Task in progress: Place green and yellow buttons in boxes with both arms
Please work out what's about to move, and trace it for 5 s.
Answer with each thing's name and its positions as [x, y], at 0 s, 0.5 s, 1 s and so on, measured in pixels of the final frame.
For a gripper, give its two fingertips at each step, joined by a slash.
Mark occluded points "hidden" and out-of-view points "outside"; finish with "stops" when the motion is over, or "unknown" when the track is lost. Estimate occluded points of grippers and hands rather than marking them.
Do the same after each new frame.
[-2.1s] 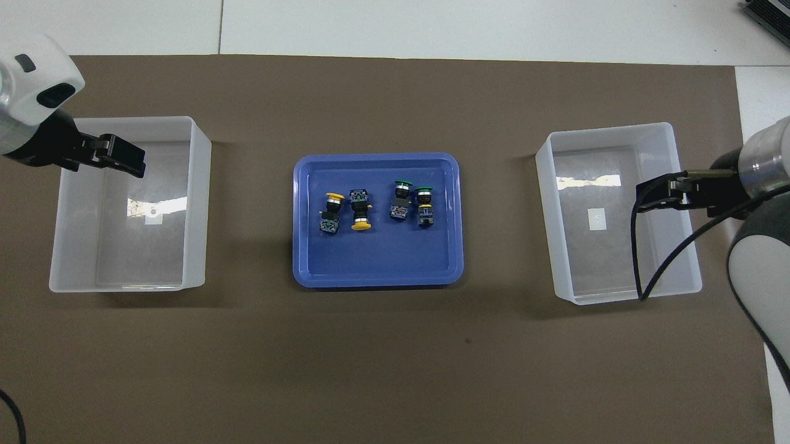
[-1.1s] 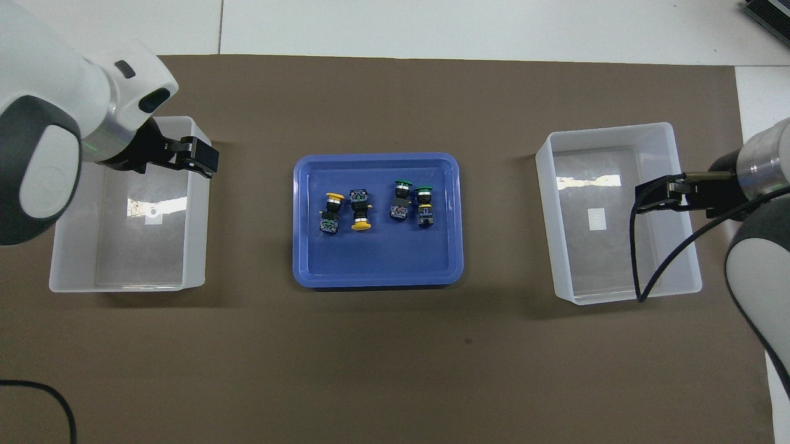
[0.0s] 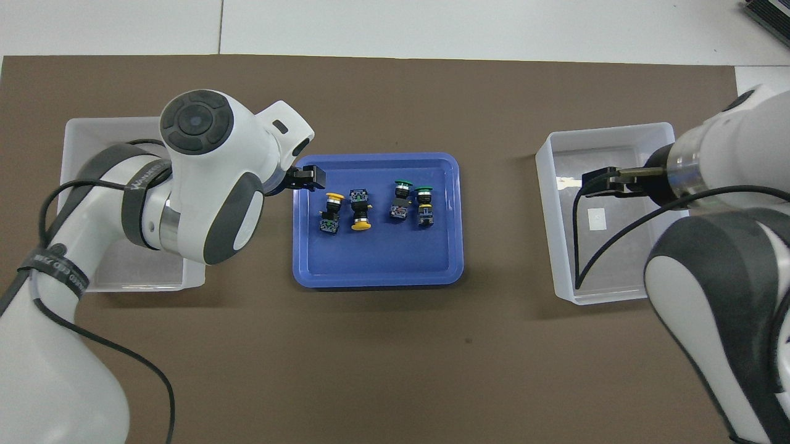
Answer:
yellow push button: [331, 212] [331, 212] [331, 212] [331, 212] [331, 212] [331, 212] [330, 211] [324, 205] [287, 181] [227, 161] [171, 154]
green push button: [425, 206] [425, 206] [425, 206] [425, 206] [425, 206] [425, 206] [425, 206] [425, 206] [449, 180] [487, 163] [524, 159]
robot's left gripper: [326, 187]/[279, 187] [345, 195]/[301, 195] [343, 200]/[301, 198] [346, 210]/[310, 206] [340, 210]/[321, 208] [339, 209]/[321, 207] [336, 207]/[318, 205] [327, 189]/[308, 189] [284, 165]/[263, 166] [197, 146]/[175, 146] [160, 146]/[137, 144]
robot's right gripper: [619, 188]/[560, 186] [512, 194]/[460, 192] [483, 199]/[434, 199] [468, 199]/[421, 202] [452, 200]/[416, 203] [446, 205]/[419, 208] [440, 208]/[414, 211] [434, 208]/[420, 209] [466, 176]/[451, 176] [516, 167]/[499, 165] [565, 162]/[548, 162]

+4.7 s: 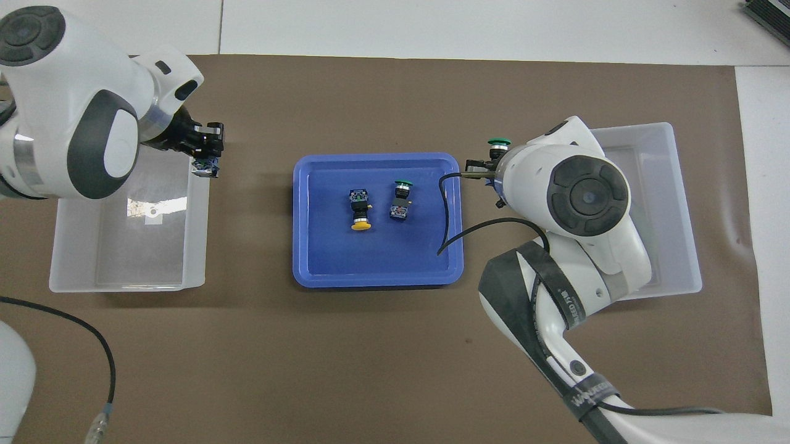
yellow push button: [206, 155] [154, 153] [155, 174] [160, 187] stops
green push button: [499, 160] [536, 158] [585, 165] [610, 169] [602, 168] [596, 167] [598, 167] [601, 167] hidden hidden [601, 166]
robot's left gripper: [175, 145]/[153, 144] [156, 150]/[134, 149] [158, 177]/[138, 176] [168, 183]/[141, 181] [159, 160]/[115, 157] [195, 158]/[149, 156] [181, 158]/[124, 156] [179, 152]/[119, 150] [178, 141]/[118, 138] [180, 142]/[121, 140] [242, 148]/[186, 146]
robot's right gripper: [529, 167]/[512, 165] [579, 168]/[561, 168] [618, 175]/[601, 175] [615, 174]/[599, 175] [609, 171]/[594, 172] [604, 172]/[589, 173] [614, 163]/[588, 164] [632, 156]/[585, 159] [584, 158]/[537, 154] [501, 172]/[454, 161] [458, 177]/[414, 164]

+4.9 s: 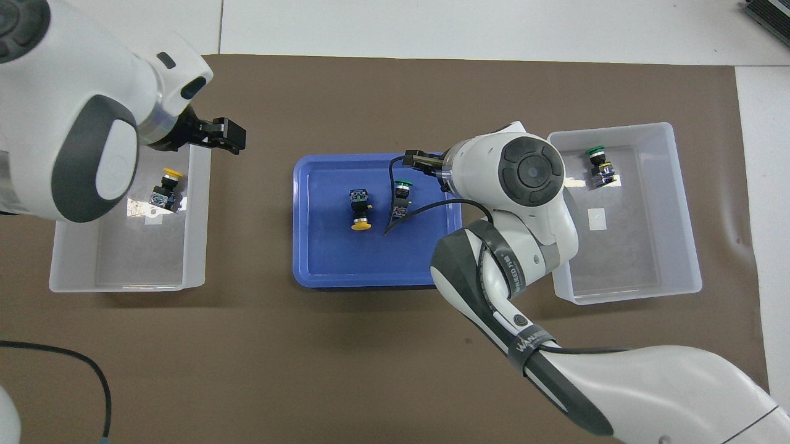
green push button: [401, 200] [401, 200] hidden hidden hidden [518, 181] [555, 181] [579, 178] [576, 175] stops
robot's left gripper: [231, 145]/[175, 142] [296, 171]/[245, 173] [311, 176]/[263, 179] [312, 176]/[265, 179] [326, 178]/[280, 179] [362, 186]/[318, 184] [383, 201]/[341, 195] [381, 212]/[340, 204] [379, 215]/[349, 210] [370, 213]/[356, 210] [354, 188]/[338, 186]
robot's right gripper: [462, 176]/[418, 163] [432, 194]/[390, 183] [424, 202]/[386, 193] [414, 200]/[397, 196] [464, 178]/[445, 174] [528, 183]/[507, 181] [579, 176]/[558, 178] [594, 178]/[574, 178] [581, 168]/[562, 168] [584, 171]/[566, 171] [602, 163]/[566, 163]

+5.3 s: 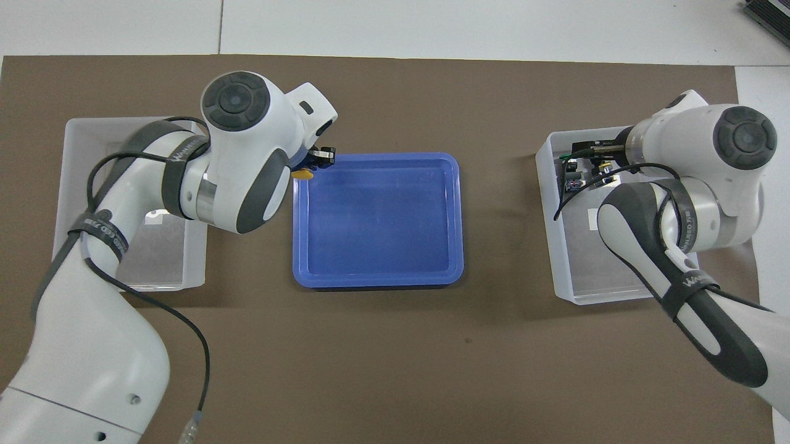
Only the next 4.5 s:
yellow push button: [307, 159] [190, 134] [115, 135] [115, 155] [114, 174] [126, 181] stops
robot's left gripper: [307, 160]/[291, 160] [194, 141]/[177, 138] [118, 141]/[101, 138] [125, 167]/[109, 164] [119, 178]/[103, 176] [136, 178]/[94, 170] [148, 155]/[100, 146] [168, 159]/[117, 151] [169, 171]/[113, 161] [115, 204]/[50, 190]
robot's right gripper: [628, 152]/[581, 151] [678, 165]/[621, 163] [694, 167]/[629, 166] [692, 169]/[626, 168] [703, 185]/[634, 185] [712, 204]/[643, 203] [709, 207]/[640, 205] [713, 207]/[644, 205] [704, 211]/[638, 207] [703, 211]/[638, 207]

